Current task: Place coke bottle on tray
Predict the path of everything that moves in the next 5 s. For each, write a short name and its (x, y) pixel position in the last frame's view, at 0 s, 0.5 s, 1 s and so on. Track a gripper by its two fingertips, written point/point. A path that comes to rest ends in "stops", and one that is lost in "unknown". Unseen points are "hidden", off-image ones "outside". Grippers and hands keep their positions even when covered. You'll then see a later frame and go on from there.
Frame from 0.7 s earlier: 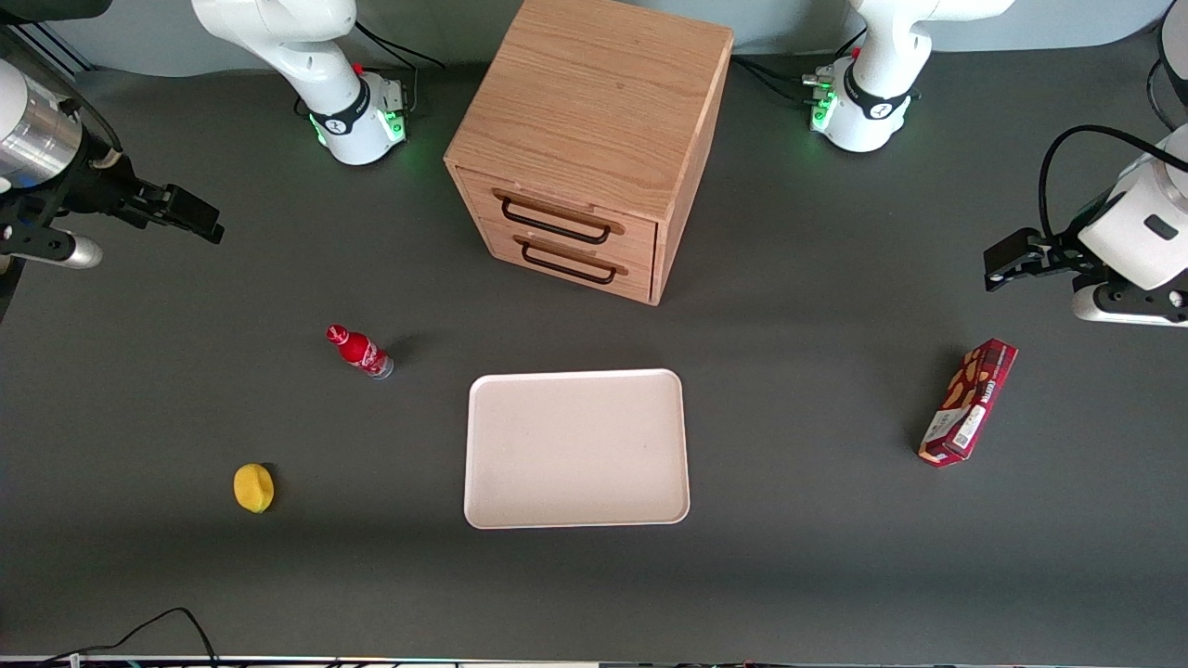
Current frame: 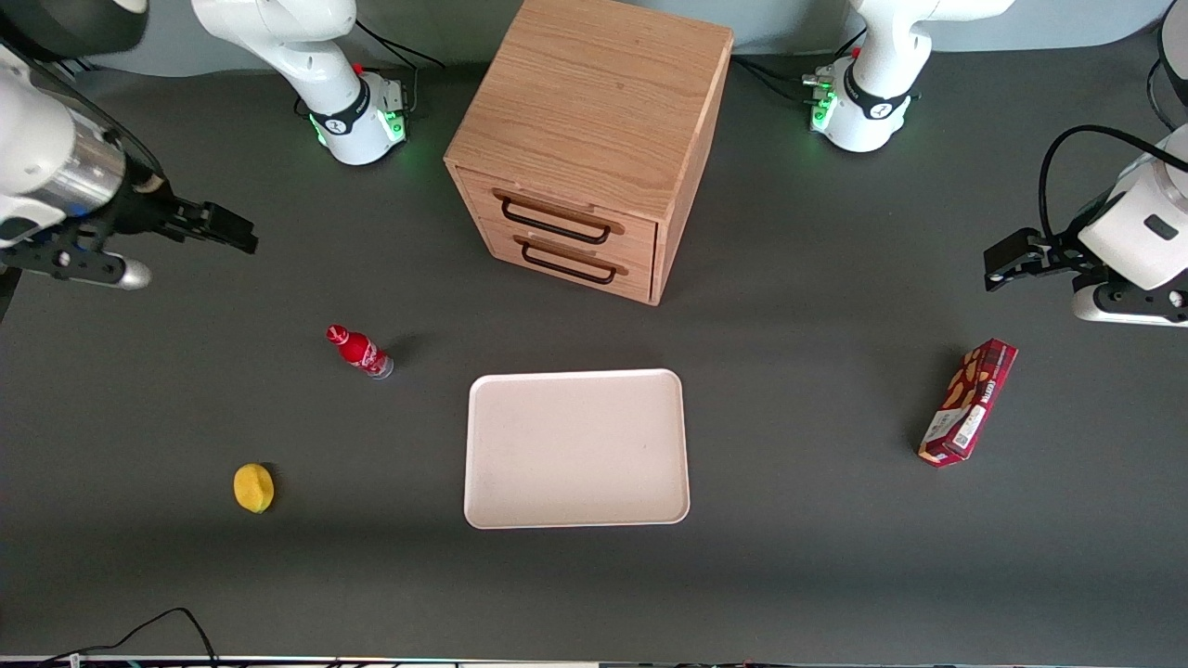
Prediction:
red coke bottle: (362, 353) (362, 353) (362, 353) (352, 347) (320, 336) (379, 388) (474, 462) (483, 473) stops
gripper: (190, 238)/(255, 248) (299, 324)/(349, 333) (328, 336)/(361, 342) (333, 333)/(350, 336) (249, 293)/(270, 296) (345, 374)/(364, 383) (458, 451)/(473, 463) (458, 454)/(483, 476) (334, 362)/(396, 392) (157, 231)/(231, 248) (177, 218)/(242, 229)

